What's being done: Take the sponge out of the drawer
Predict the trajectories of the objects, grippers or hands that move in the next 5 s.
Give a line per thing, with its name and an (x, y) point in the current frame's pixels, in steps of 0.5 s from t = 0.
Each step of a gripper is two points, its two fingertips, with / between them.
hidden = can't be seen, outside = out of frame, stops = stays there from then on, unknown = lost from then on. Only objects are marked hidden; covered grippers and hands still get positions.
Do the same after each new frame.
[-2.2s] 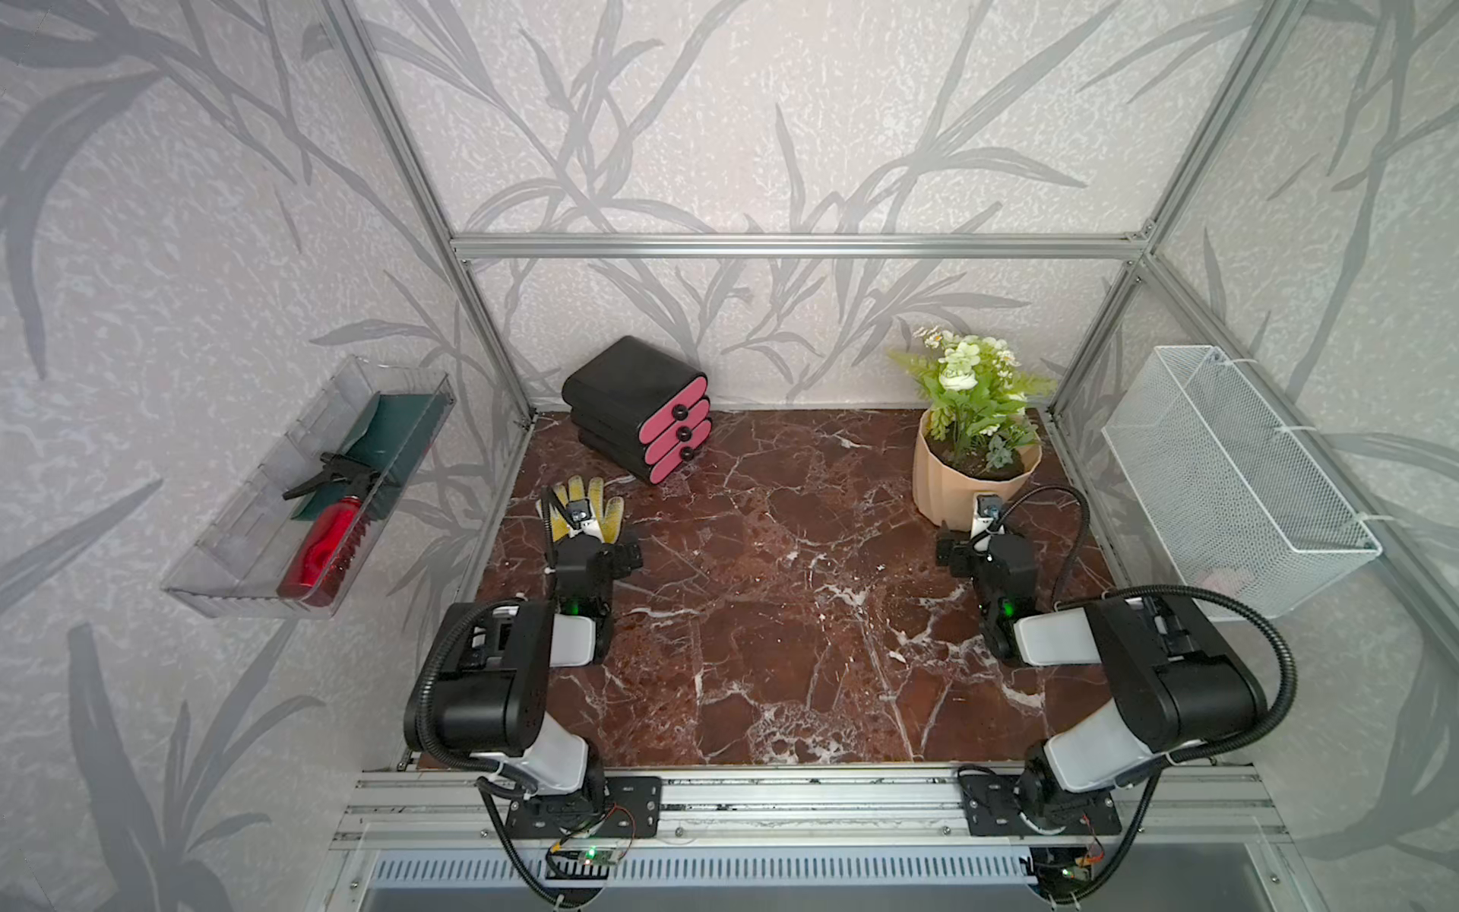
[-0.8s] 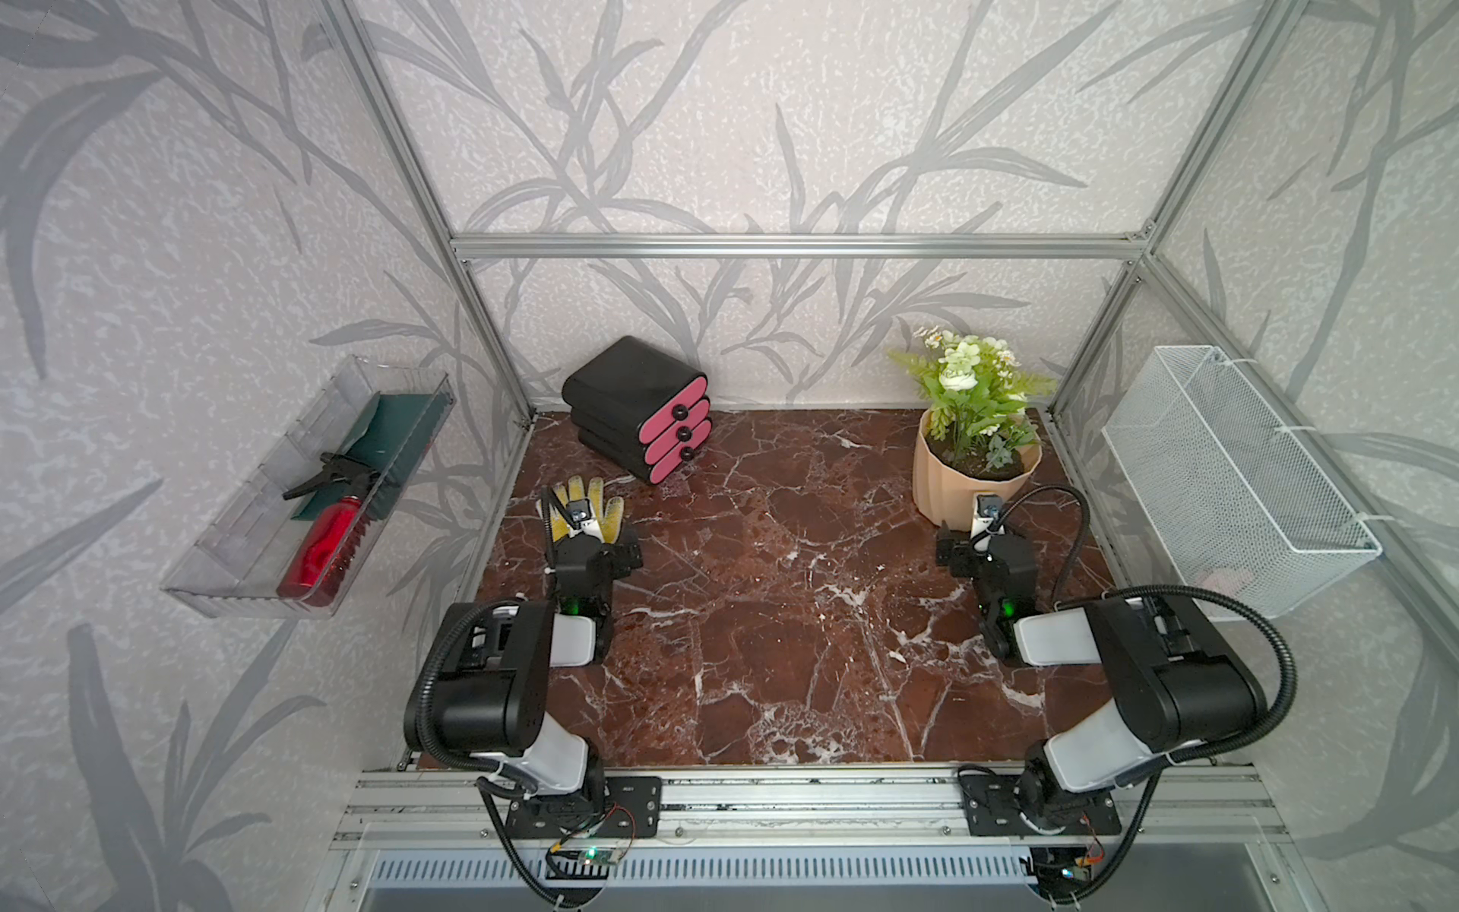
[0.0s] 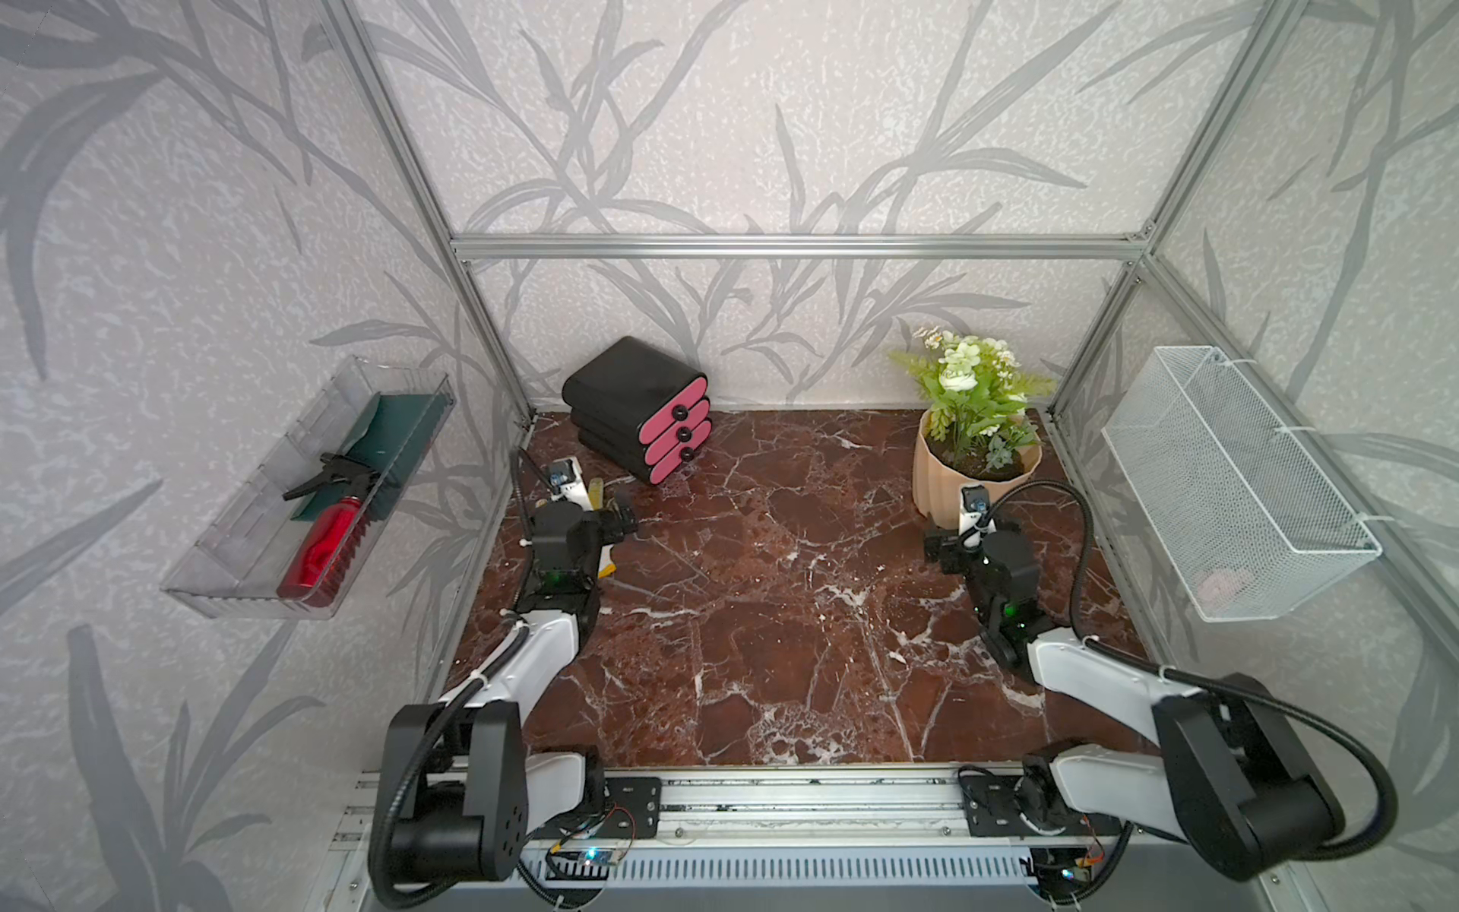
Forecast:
black drawer cabinet: (636, 408) (636, 408) (636, 408) (636, 408) (636, 408) (636, 408) (636, 408) (636, 408) (639, 408) (668, 414) (688, 420)
pink drawer: (643, 390) (643, 390) (643, 390) (643, 390) (643, 390) (643, 390) (643, 390) (643, 390) (644, 390) (672, 396) (692, 401)
robot's left gripper: (563, 499)/(621, 487) (673, 511)/(714, 492) (721, 540)/(755, 518) (724, 517)/(758, 497) (736, 492)/(781, 481) (641, 413)/(697, 398) (584, 388)/(639, 380) (559, 381)/(611, 372) (559, 378)/(605, 364) (595, 399)/(639, 389) (615, 373)/(664, 368)
robot's right gripper: (932, 516)/(993, 509) (883, 534)/(937, 527) (823, 580)/(867, 567) (857, 548)/(904, 550) (953, 473)/(1013, 491) (939, 478)/(999, 488) (901, 493)/(961, 491) (891, 496)/(952, 493) (883, 491)/(944, 488) (880, 490)/(940, 486) (814, 449)/(865, 437)

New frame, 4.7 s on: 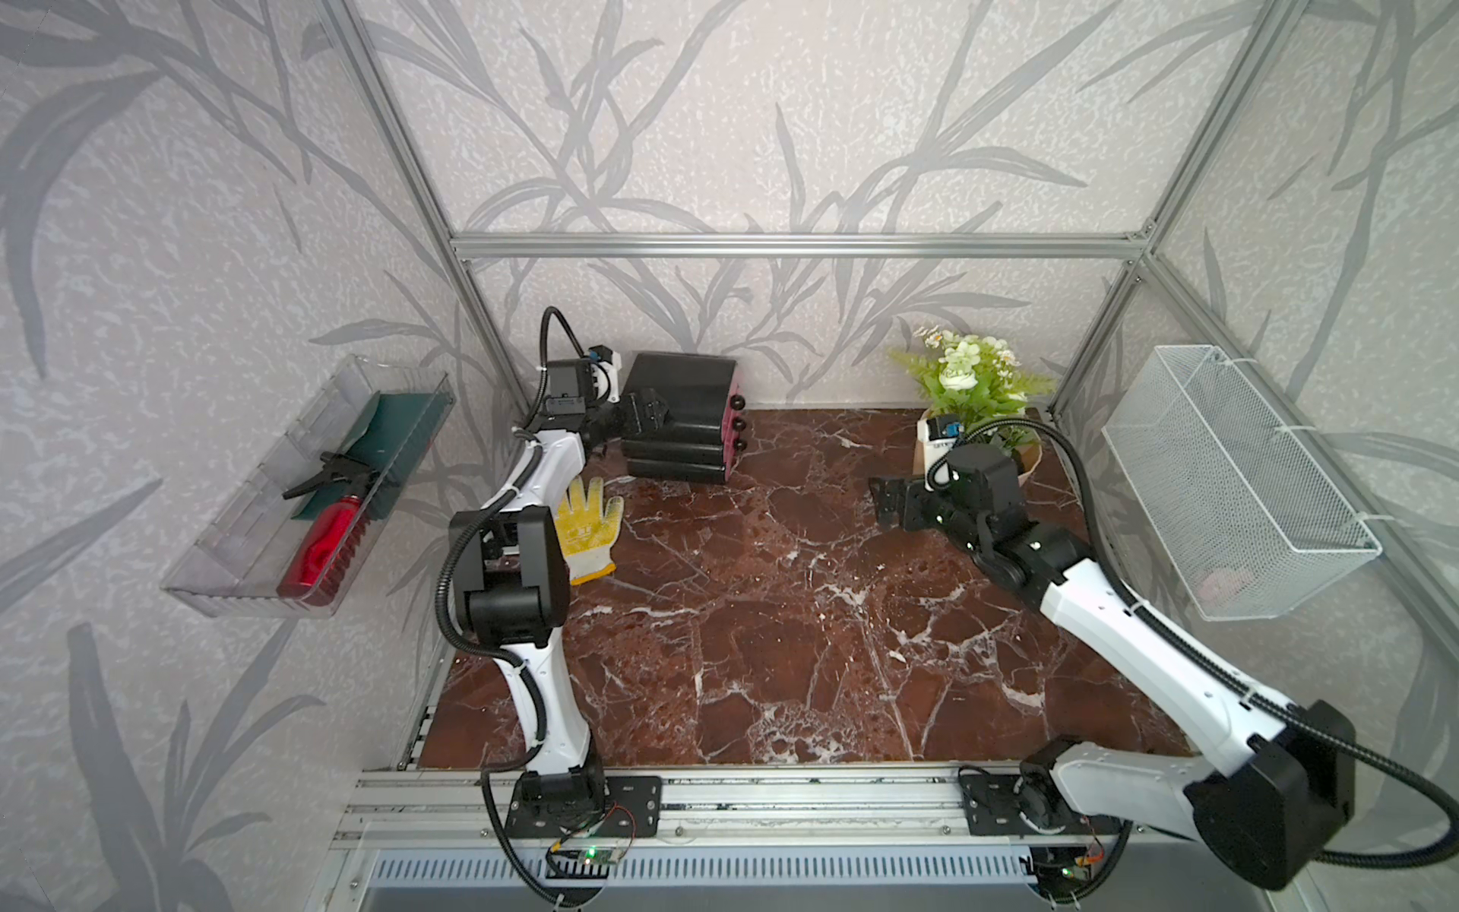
black drawer cabinet: (682, 417) (691, 422) (698, 423) (739, 435) (794, 464) (799, 468) (803, 474) (815, 480) (827, 488) stops
pink drawer: (686, 399) (695, 401) (703, 403) (748, 417) (803, 445) (808, 450) (812, 456) hidden hidden (839, 472) (839, 472)
robot's left gripper: (620, 411)/(664, 403) (610, 346)/(659, 341) (649, 368)/(687, 362) (704, 389)/(737, 388) (738, 453)/(775, 454) (755, 372)/(793, 378) (780, 391)/(806, 392) (781, 434)/(802, 432) (773, 470)/(807, 472) (764, 473)/(804, 477) (748, 488)/(792, 494)
robot's right gripper: (871, 483)/(928, 476) (788, 450)/(837, 434) (760, 465)/(804, 446) (761, 472)/(804, 452) (821, 517)/(869, 498) (835, 488)/(884, 477) (826, 501)/(874, 491) (819, 510)/(865, 501) (839, 531)/(887, 520) (845, 450)/(899, 442) (825, 434)/(877, 420)

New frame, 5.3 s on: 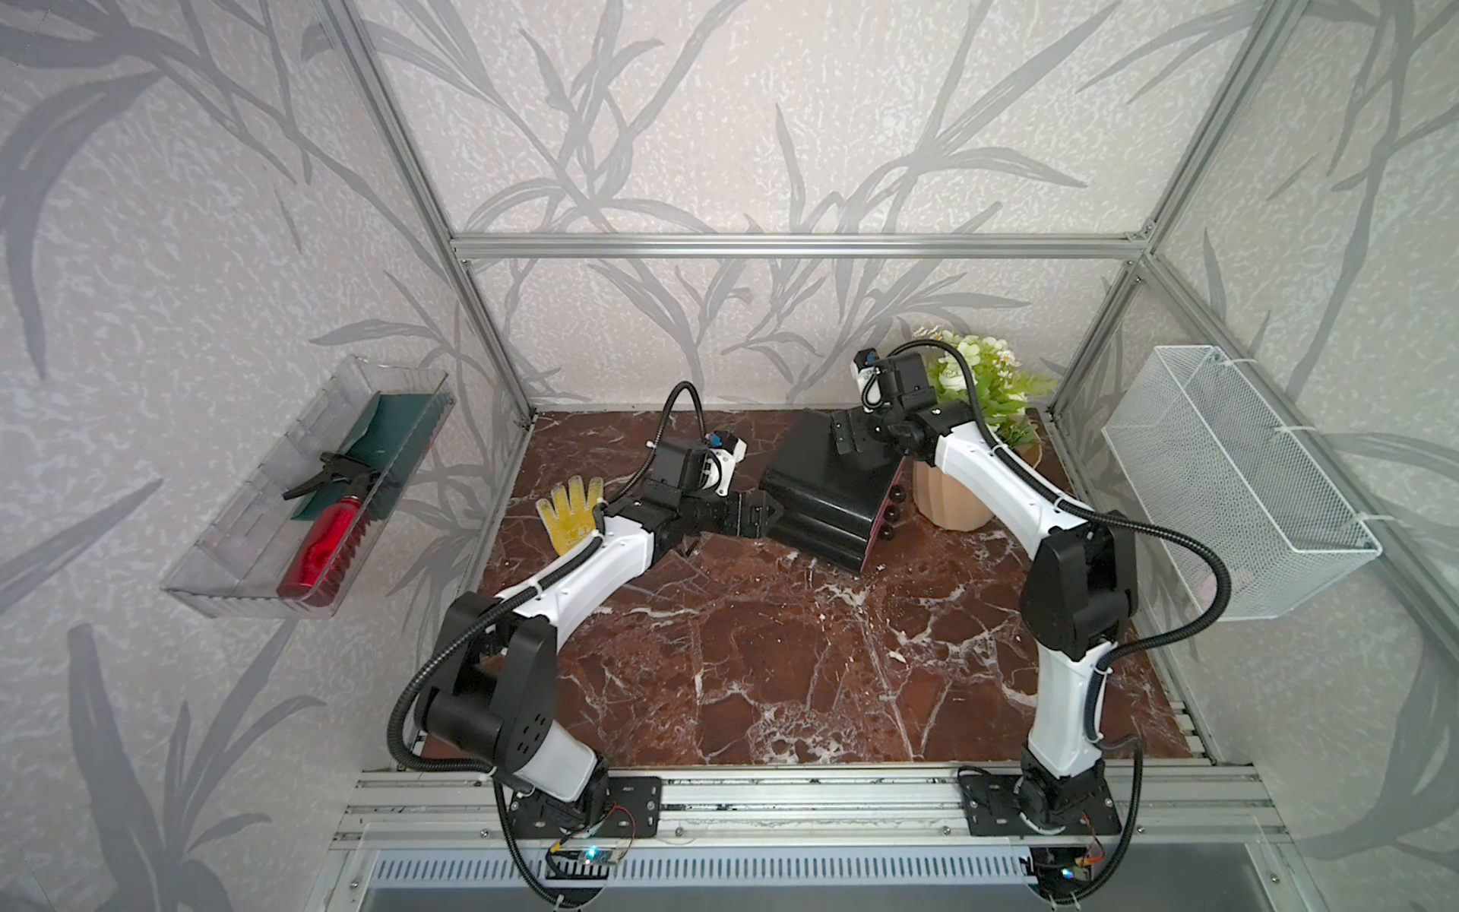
black drawer cabinet: (830, 490) (830, 490) (793, 537) (768, 565) (768, 565) (762, 563) (743, 559) (713, 551) (696, 544) stops
pink drawer: (839, 472) (839, 472) (801, 519) (775, 547) (775, 547) (768, 545) (750, 541) (719, 533) (700, 525) stops
robot's left gripper: (736, 503)/(782, 511) (729, 501)/(776, 510) (712, 500)/(762, 509) (691, 502)/(745, 510) (702, 506)/(754, 510) (707, 511)/(758, 514) (699, 511)/(748, 510) (655, 510)/(711, 504) (632, 522)/(691, 512) (652, 479)/(712, 480) (696, 502)/(746, 503)
robot's right gripper: (833, 428)/(883, 415) (817, 448)/(857, 428) (759, 499)/(795, 475) (809, 476)/(858, 452) (857, 573)/(907, 554) (822, 605)/(862, 579) (788, 612)/(818, 585) (760, 588)/(786, 562) (753, 543)/(784, 518) (759, 509)/(781, 496) (757, 523)/(775, 518)

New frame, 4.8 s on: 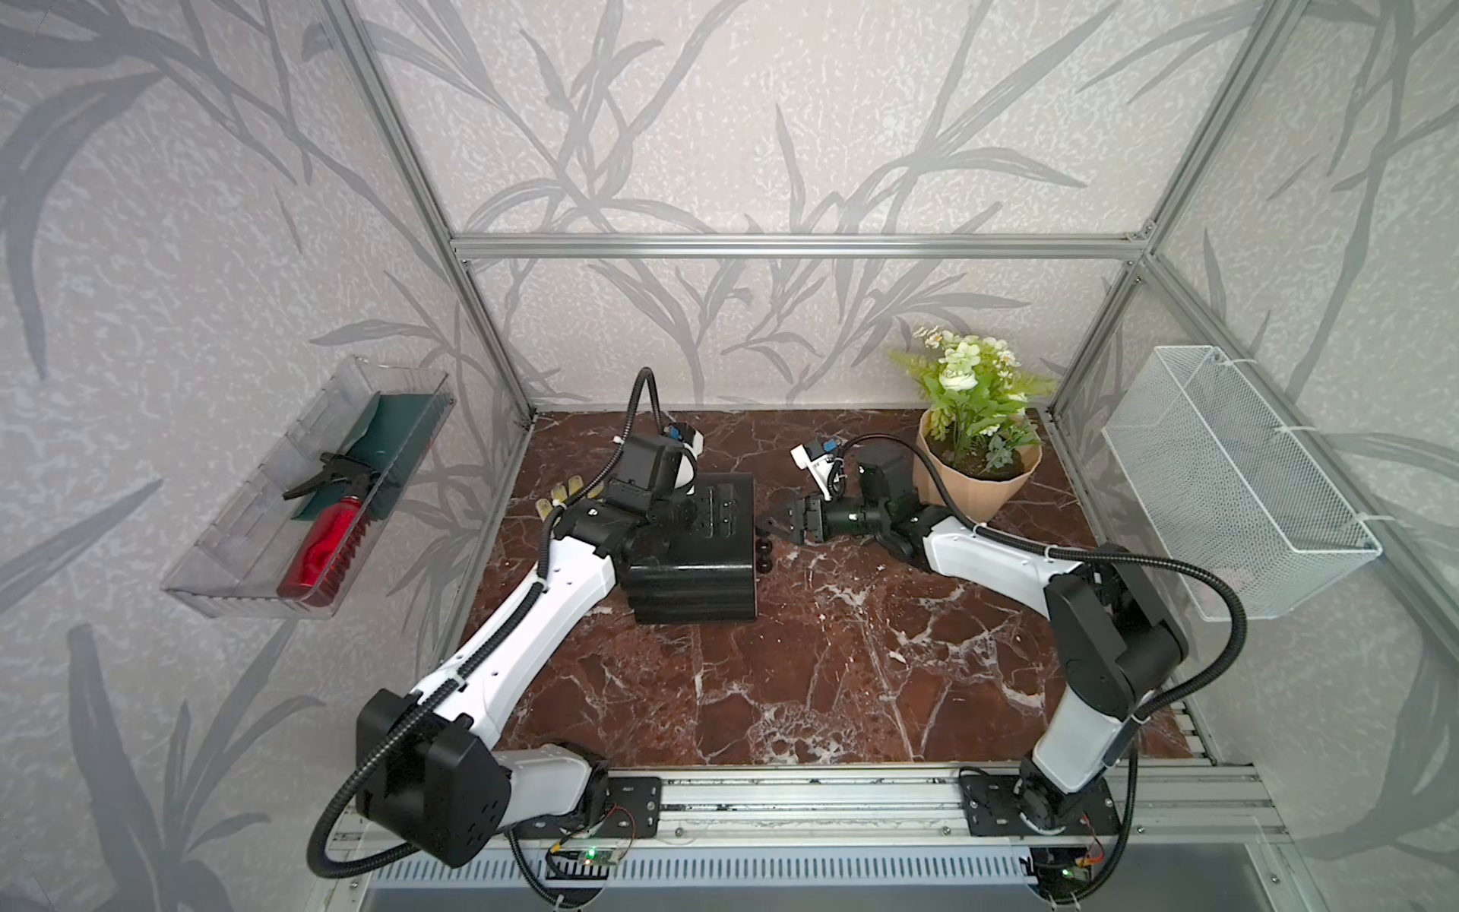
pink drawer: (698, 527) (698, 527) (698, 527) (698, 527) (698, 527) (698, 527) (698, 527) (712, 525) (776, 519) (800, 519) (807, 527)
bright yellow sponge: hidden hidden hidden hidden hidden hidden hidden hidden (789, 526) (810, 525) (824, 536)
pale yellow sponge: hidden hidden hidden hidden hidden hidden hidden hidden (750, 522) (769, 521) (781, 527)
robot's right gripper: (757, 521)/(775, 515) (758, 532)/(776, 529) (758, 537)/(776, 534) (768, 541)/(787, 540) (763, 534)/(777, 534) (758, 529)/(766, 533) (752, 528)/(757, 530) (770, 525)/(774, 527) (833, 516)/(839, 518) (852, 513)/(859, 515) (866, 496)/(889, 498)

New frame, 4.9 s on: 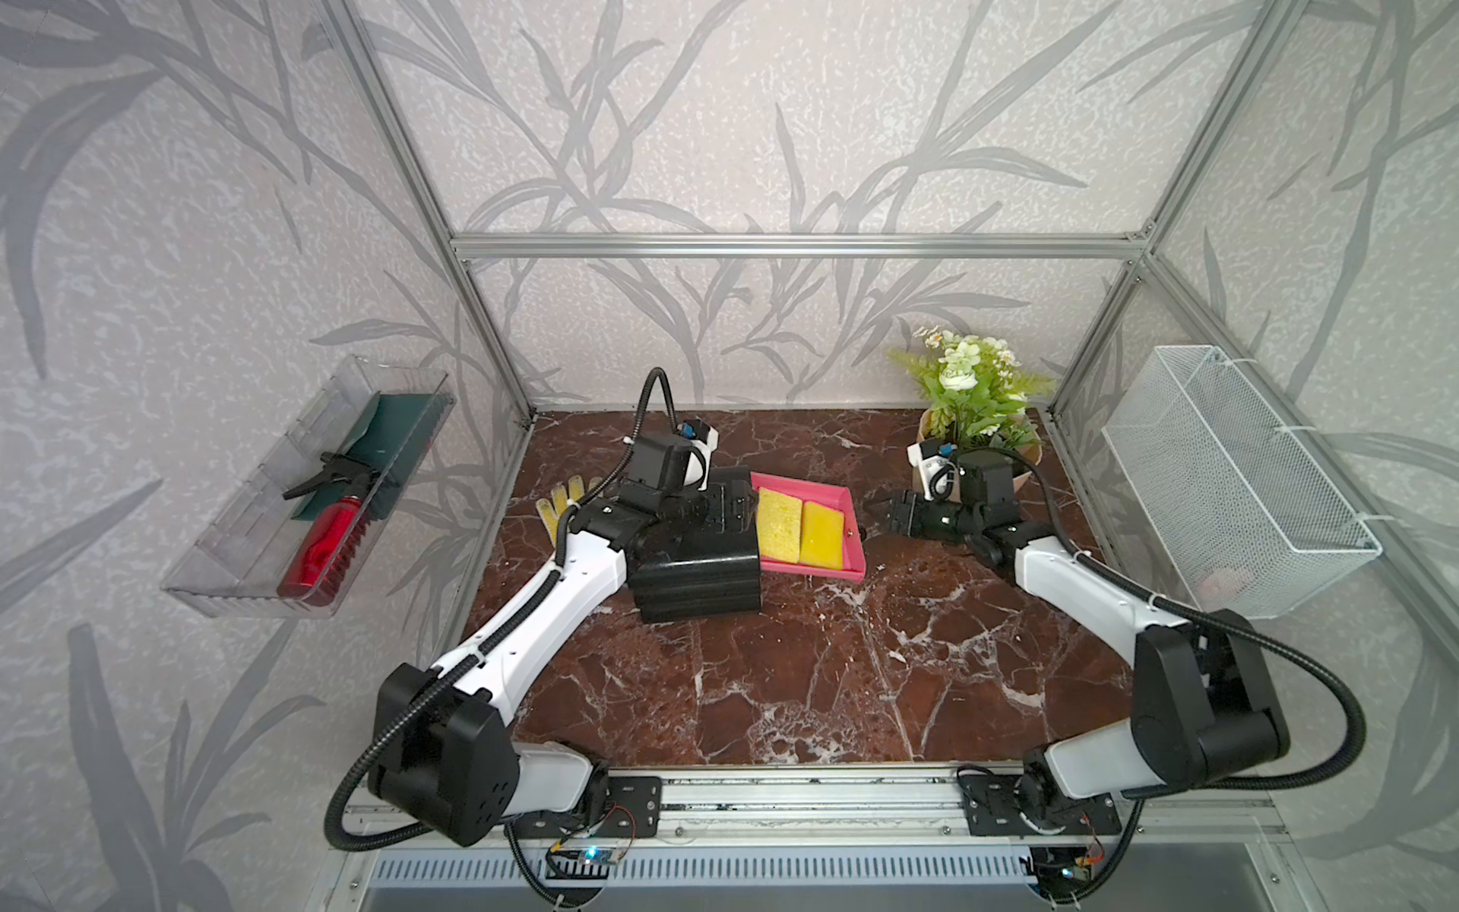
bright yellow sponge: (823, 536) (828, 536) (830, 536) (830, 534) (824, 514) (818, 495) (818, 495) (814, 506) (805, 524) (797, 529) (790, 533)
robot's left gripper: (706, 496)/(757, 500) (706, 496)/(757, 500) (704, 497)/(756, 502) (704, 497)/(756, 503) (711, 496)/(762, 501) (734, 478)/(782, 480) (749, 491)/(793, 489) (758, 505)/(798, 500) (757, 504)/(797, 499) (768, 509)/(796, 503) (779, 514)/(782, 514)
robot's right gripper: (863, 507)/(882, 510) (816, 511)/(844, 504) (812, 535)/(839, 526) (810, 531)/(823, 528) (819, 517)/(821, 516) (825, 507)/(827, 505) (827, 509)/(828, 507) (821, 524)/(823, 521) (821, 536)/(823, 534) (808, 542)/(809, 539) (800, 542)/(801, 538)

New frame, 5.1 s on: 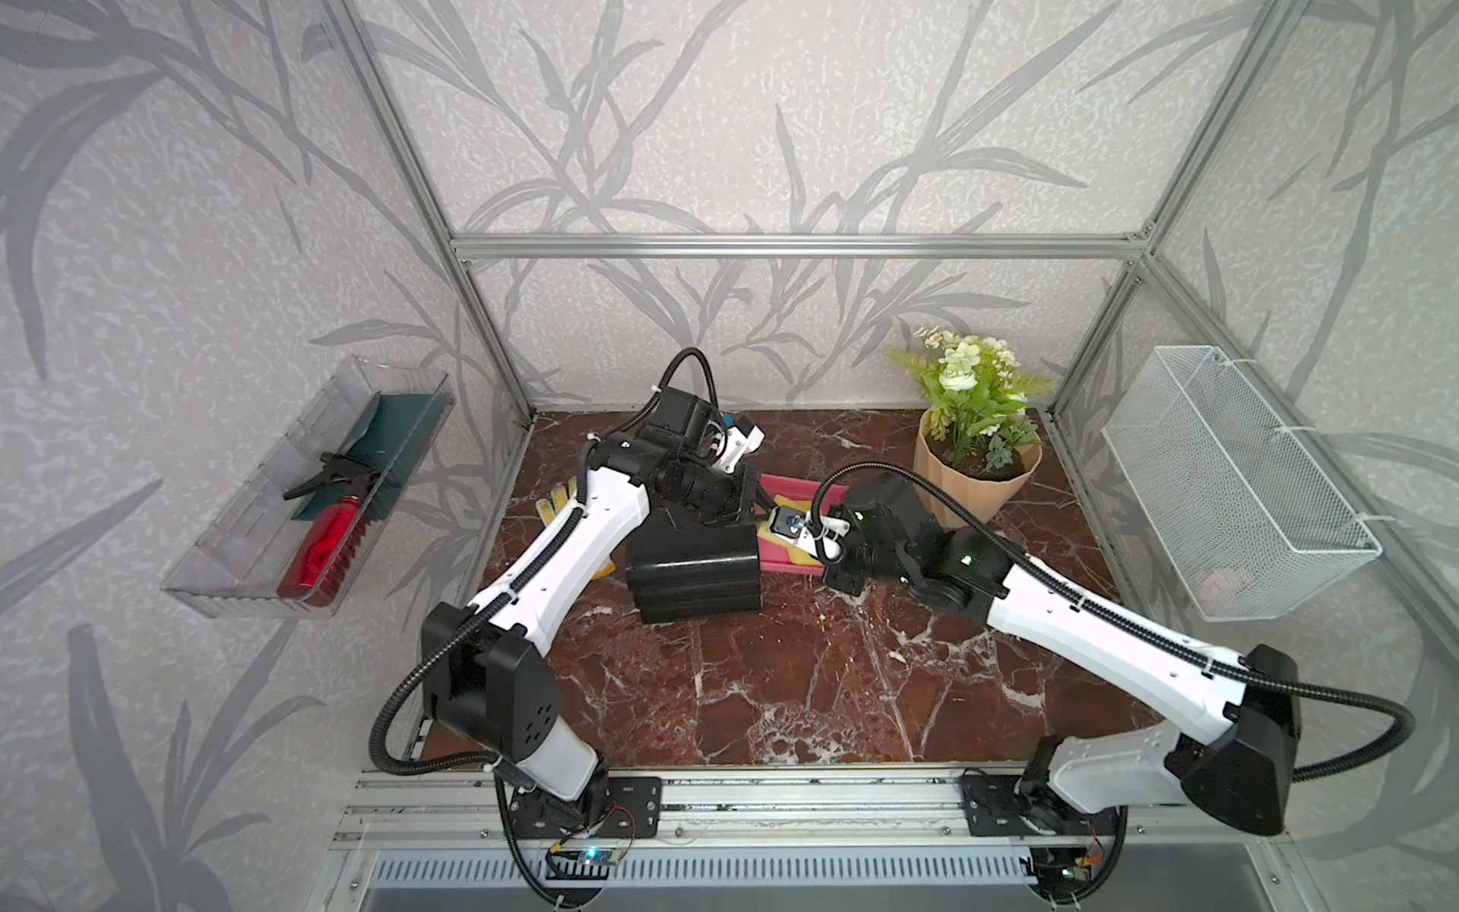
bright yellow sponge: (789, 534) (807, 554) (825, 575) (873, 641) (907, 629) stops
robot's left gripper: (780, 515)/(782, 515) (775, 520)/(777, 520) (796, 566)/(798, 565) (845, 629)/(847, 629) (883, 618)/(885, 618) (879, 621)/(881, 621) (876, 617)/(886, 616) (863, 618)/(891, 617) (785, 589)/(847, 601) (699, 615)/(760, 617) (705, 606)/(763, 603)
robot's right gripper: (799, 543)/(801, 539) (786, 533)/(814, 484) (833, 493)/(887, 462) (884, 545)/(940, 528) (923, 569)/(981, 557) (932, 570)/(991, 560) (931, 569)/(991, 560) (931, 568)/(992, 559) (923, 538)/(986, 531) (855, 517)/(910, 504) (804, 513)/(850, 495)

